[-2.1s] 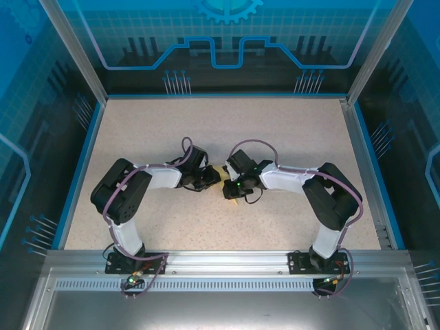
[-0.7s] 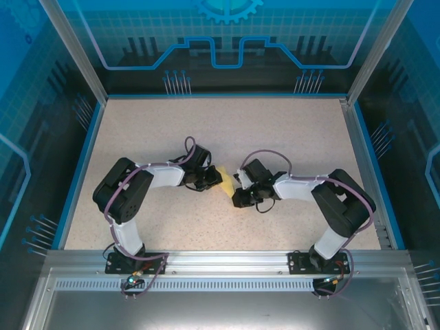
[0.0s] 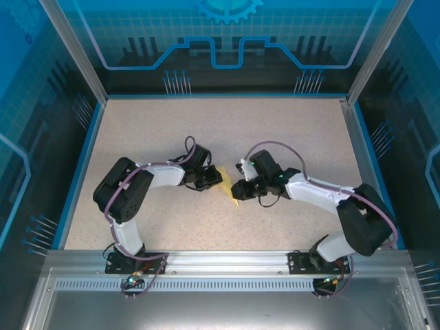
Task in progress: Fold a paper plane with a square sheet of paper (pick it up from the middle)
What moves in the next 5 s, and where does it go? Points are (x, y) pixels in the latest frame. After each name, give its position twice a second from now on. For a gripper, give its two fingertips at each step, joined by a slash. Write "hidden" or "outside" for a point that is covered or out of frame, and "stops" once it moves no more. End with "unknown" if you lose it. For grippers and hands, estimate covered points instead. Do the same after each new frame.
robot's left gripper: (217, 183)/(220, 181) (217, 183)/(220, 182) (218, 183)/(220, 181) (217, 181)/(220, 180) (213, 172)/(216, 170) (212, 169)/(216, 168) (202, 161)/(205, 159) (219, 177)/(221, 176) (225, 187)/(227, 186) (225, 185)/(226, 185) (218, 175)/(219, 174)

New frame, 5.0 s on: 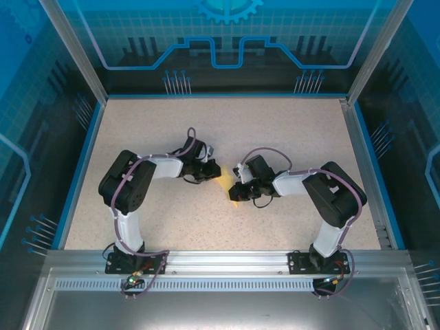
yellow paper plane: (224, 181) (226, 184) (226, 186) (227, 186) (227, 186) (227, 186) (231, 176) (237, 170) (242, 175) (242, 177) (242, 179)
robot's left gripper: (218, 175)/(220, 175) (204, 159)/(206, 158) (197, 157)/(205, 154) (211, 182)/(226, 178) (219, 182)/(232, 179) (221, 185)/(225, 184) (223, 175)/(224, 175) (229, 167)/(229, 167) (234, 172)/(235, 172) (231, 181)/(232, 181) (232, 180)/(232, 180)
robot's right gripper: (230, 199)/(230, 199) (230, 199)/(230, 199) (236, 184)/(247, 183) (268, 175)/(290, 179) (271, 178)/(292, 183) (270, 179)/(292, 183) (271, 178)/(293, 183) (272, 179)/(293, 184) (261, 178)/(278, 182) (246, 186)/(257, 190) (240, 185)/(251, 188)

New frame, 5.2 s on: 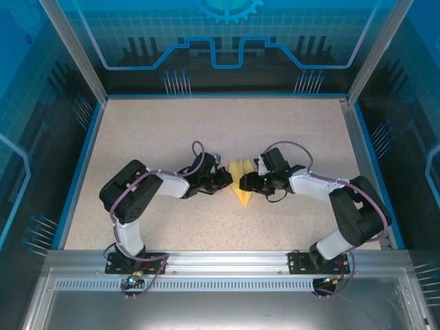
yellow paper plane: (242, 180) (242, 180) (241, 180) (241, 180) (241, 181) (241, 181) (240, 181) (239, 176) (237, 163) stops
robot's left gripper: (232, 180)/(232, 180) (232, 180)/(232, 180) (232, 180)/(232, 180) (232, 181)/(232, 180) (232, 181)/(232, 180) (217, 174)/(222, 171) (184, 180)/(200, 173) (171, 183)/(193, 174) (170, 184)/(192, 174) (168, 183)/(190, 174) (145, 161)/(169, 151)
robot's right gripper: (241, 186)/(252, 189) (241, 186)/(252, 189) (240, 181)/(252, 183) (237, 187)/(248, 190) (236, 187)/(244, 188) (243, 189)/(244, 189) (240, 188)/(242, 188) (240, 182)/(241, 182) (236, 168)/(237, 168) (236, 167)/(240, 166) (264, 131)/(288, 134)

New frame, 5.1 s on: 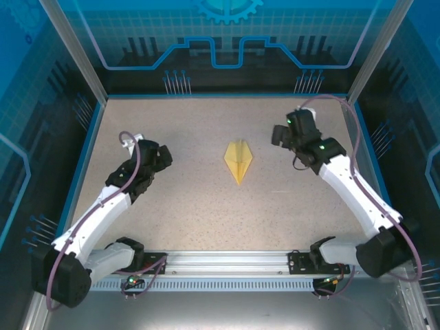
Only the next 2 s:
robot's left gripper: (138, 162)/(162, 152) (123, 171)/(147, 163) (136, 159)/(160, 156) (143, 160)/(165, 159) (143, 154)/(165, 153)
robot's right gripper: (279, 133)/(306, 137) (308, 159)/(334, 165) (295, 157)/(320, 159) (292, 155)/(316, 155) (289, 154)/(313, 153)

